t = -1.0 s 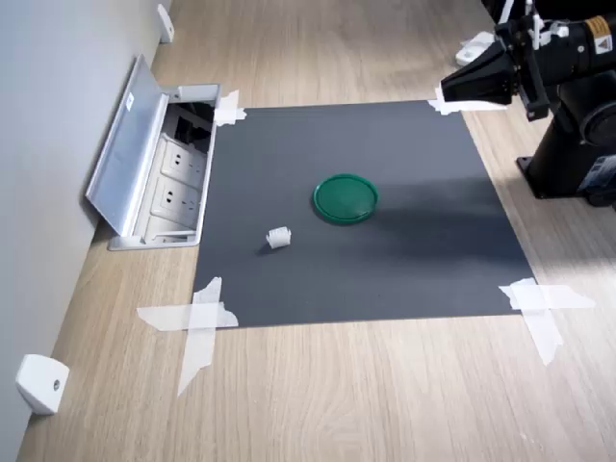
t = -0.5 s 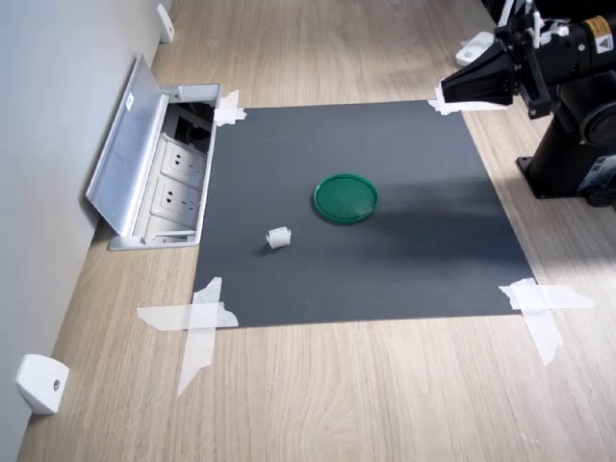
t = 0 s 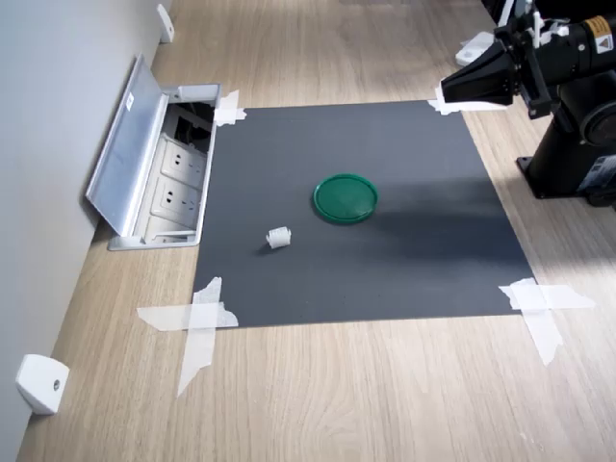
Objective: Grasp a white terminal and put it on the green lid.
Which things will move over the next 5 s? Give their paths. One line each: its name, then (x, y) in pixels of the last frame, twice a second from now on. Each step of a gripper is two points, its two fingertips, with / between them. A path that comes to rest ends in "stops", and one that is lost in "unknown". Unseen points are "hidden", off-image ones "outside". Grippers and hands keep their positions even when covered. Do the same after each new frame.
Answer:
white terminal: (278, 238) (278, 238) (278, 238) (278, 238) (278, 238) (278, 238) (278, 238) (278, 238) (278, 238) (279, 239) (298, 215)
black robot gripper: (444, 96)/(442, 87) (444, 96)/(442, 87) (441, 88)/(439, 78) (420, 56)/(417, 46) (367, 72)/(361, 62) (331, 136)/(318, 114) (302, 198)/(282, 165) (299, 242)/(277, 207) (286, 254)/(265, 219) (285, 252)/(271, 228) (304, 224)/(295, 209)

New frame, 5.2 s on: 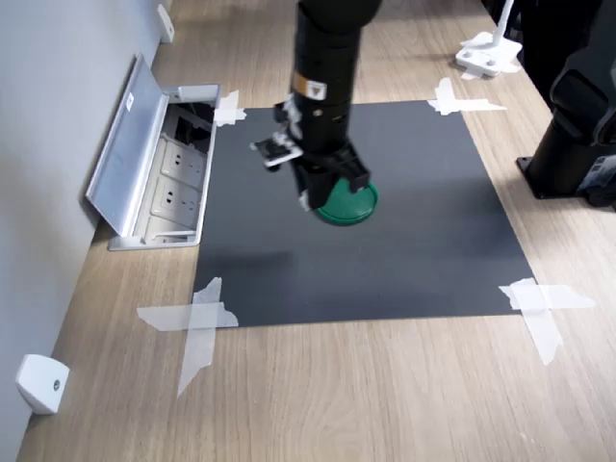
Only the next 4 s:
white terminal: (310, 199) (339, 175) (346, 181) (349, 188) (351, 193) stops
black robot gripper: (317, 207)/(308, 193) (344, 183)/(336, 170) (350, 189)/(343, 176) (356, 194)/(341, 177) (363, 196)/(337, 174) (353, 120)/(339, 106) (407, 29)/(402, 18) (448, 77)/(446, 66) (447, 97)/(445, 87)

